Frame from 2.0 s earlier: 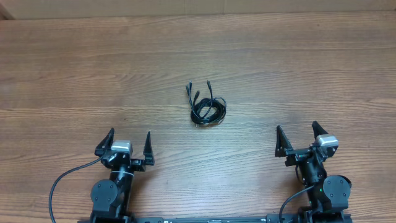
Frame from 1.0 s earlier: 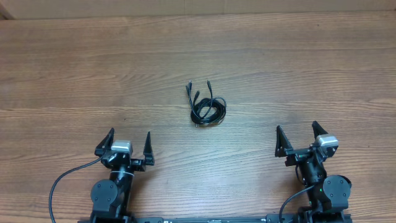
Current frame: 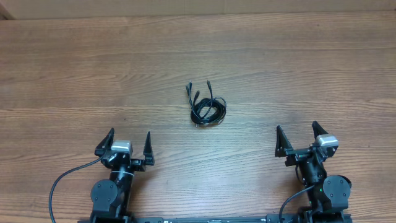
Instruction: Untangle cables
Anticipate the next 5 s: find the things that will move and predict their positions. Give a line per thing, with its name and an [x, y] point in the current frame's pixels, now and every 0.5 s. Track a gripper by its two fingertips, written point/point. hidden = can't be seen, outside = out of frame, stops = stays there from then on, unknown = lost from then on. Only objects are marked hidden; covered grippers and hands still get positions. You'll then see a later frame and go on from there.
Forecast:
robot's left gripper: [115, 130]/[148, 133] [115, 130]/[148, 133] [115, 130]/[148, 133] [115, 130]/[148, 133] [114, 129]/[147, 132] [113, 128]/[146, 130] [109, 131]/[144, 133] [158, 91]/[175, 92] [186, 110]/[189, 109] [180, 111]/[189, 110] [178, 111]/[188, 109]

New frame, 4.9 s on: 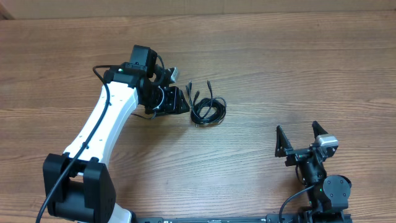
robot's left gripper: [178, 111]/[189, 109] [170, 95]/[186, 93] [185, 109]/[198, 108] [179, 123]/[207, 121] stops

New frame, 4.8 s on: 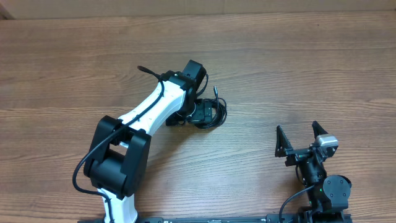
black cable bundle: [209, 111] [209, 111] [209, 111] [209, 111] [209, 111] [209, 111] [208, 112] [203, 113] [198, 113] [199, 115] [201, 117]
robot's left gripper: [179, 123]/[207, 121] [179, 123]/[207, 121] [194, 106]/[212, 105] [186, 92]/[186, 92] [167, 91]/[169, 90] [170, 102]/[182, 97] [186, 120]/[196, 117] [192, 119]/[192, 119] [175, 103]/[192, 104] [182, 112]/[185, 112] [194, 101]/[195, 101]
robot's right gripper: [280, 128]/[312, 123] [280, 128]/[312, 123] [271, 132]/[302, 121] [283, 101]/[318, 89] [257, 95]/[280, 94] [240, 110]/[253, 113] [222, 108]/[233, 111] [230, 121]/[230, 121] [230, 109]/[238, 111] [210, 107]/[218, 108] [210, 112]/[221, 115]

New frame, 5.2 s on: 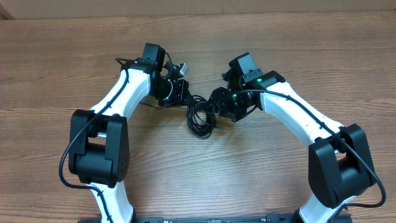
black cable bundle: [201, 118] [206, 119] [212, 115] [211, 115] [211, 116] [209, 117] [215, 114] [228, 108] [239, 103] stops
robot's left gripper: [194, 102]/[194, 102] [200, 101]/[200, 100] [196, 101]/[206, 91] [201, 105]/[208, 98] [199, 107]/[204, 103] [189, 111]/[189, 111] [172, 117]/[173, 117] [157, 108]/[157, 108] [161, 109]/[161, 109] [164, 110]/[164, 109] [170, 110]/[171, 110]
robot's right gripper: [206, 110]/[219, 114] [195, 114]/[209, 115] [206, 110]/[206, 110] [208, 107]/[208, 107] [210, 104]/[210, 104] [217, 109]/[217, 109] [245, 119]/[245, 119] [267, 113]/[276, 117] [247, 86]/[262, 91] [219, 82]/[233, 88] [218, 84]/[228, 89]

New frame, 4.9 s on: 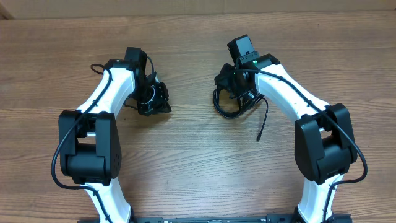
black cable bundle: [239, 103] [238, 103] [238, 104] [229, 103] [224, 101] [224, 101] [224, 102] [223, 104] [223, 106] [223, 109] [222, 113]
robot's left gripper: [169, 110]/[170, 110] [172, 111]/[173, 110] [172, 111]/[172, 111] [185, 99]/[187, 97] [196, 97]/[200, 93] [200, 98]/[204, 94] [202, 100]/[205, 97] [199, 100]/[202, 98] [197, 101]/[197, 101] [201, 104]/[201, 104] [191, 107]/[191, 107]
robot's right gripper: [218, 83]/[229, 89] [217, 88]/[224, 92] [220, 94]/[220, 94] [208, 90]/[208, 90] [203, 89]/[203, 89] [203, 89]/[203, 89] [204, 92]/[204, 92] [204, 93]/[204, 93] [201, 94]/[202, 94] [206, 92]/[213, 97] [214, 101]/[214, 101]

